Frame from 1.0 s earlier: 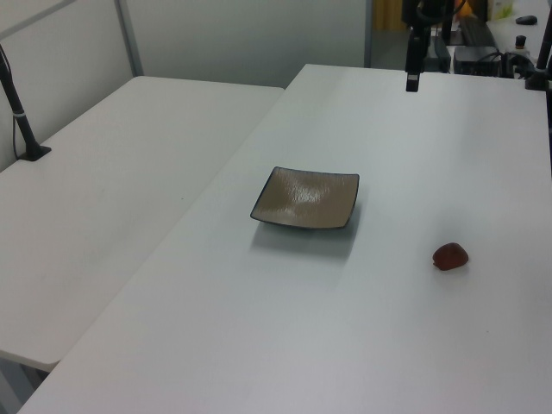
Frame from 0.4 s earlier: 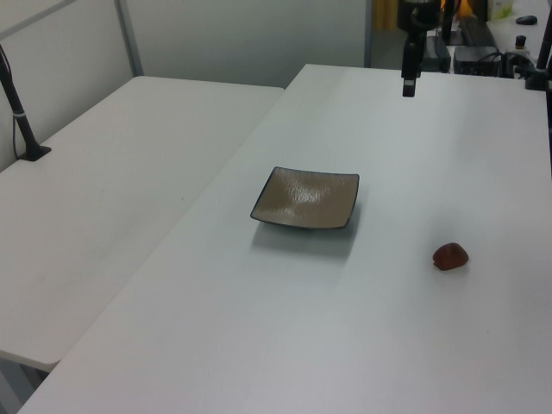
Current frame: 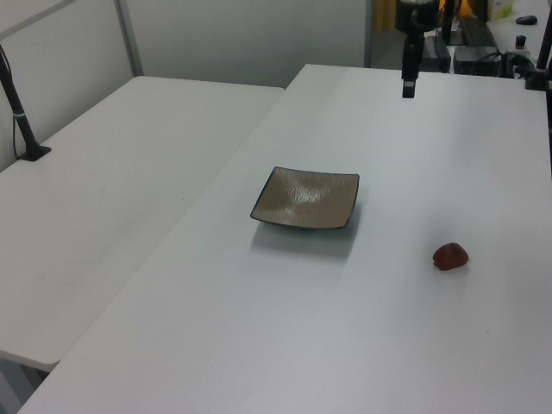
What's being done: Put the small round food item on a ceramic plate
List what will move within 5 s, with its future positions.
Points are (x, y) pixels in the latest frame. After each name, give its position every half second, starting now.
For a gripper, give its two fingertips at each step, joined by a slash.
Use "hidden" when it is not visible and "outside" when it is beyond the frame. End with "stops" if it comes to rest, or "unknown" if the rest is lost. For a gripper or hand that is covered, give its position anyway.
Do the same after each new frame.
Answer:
small round reddish-brown food item: (450, 257) (450, 257) (450, 257) (450, 257) (450, 257) (450, 257) (450, 257) (449, 255) (445, 253) (428, 232) (396, 173)
gripper: (412, 80)/(408, 98) (418, 90)/(434, 105) (430, 124)/(453, 138) (431, 163)/(451, 182) (439, 200)/(462, 222) (442, 231)/(466, 255) (441, 238)/(465, 263) (447, 248)/(463, 265) (447, 251)/(457, 261) (433, 235)/(442, 245) (402, 175)/(407, 184)

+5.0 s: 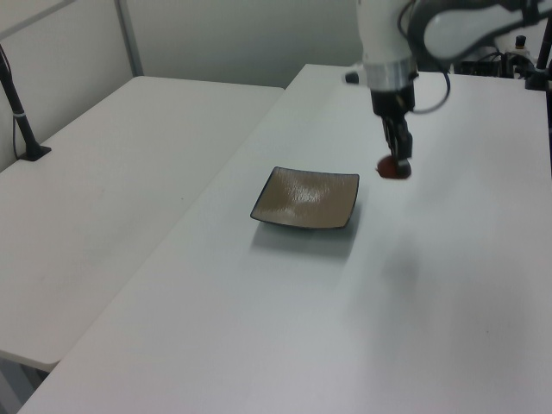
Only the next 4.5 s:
small round reddish-brown food item: (393, 167) (364, 148) (328, 163) (320, 181) (312, 195) stops
gripper: (400, 170)/(404, 178) (370, 146)/(371, 153) (336, 164)/(334, 171) (328, 183)/(326, 190) (326, 189)/(321, 200) (326, 178)/(317, 197) (324, 156)/(315, 174) (358, 94)/(346, 108) (416, 41)/(403, 51) (443, 19)/(431, 28)

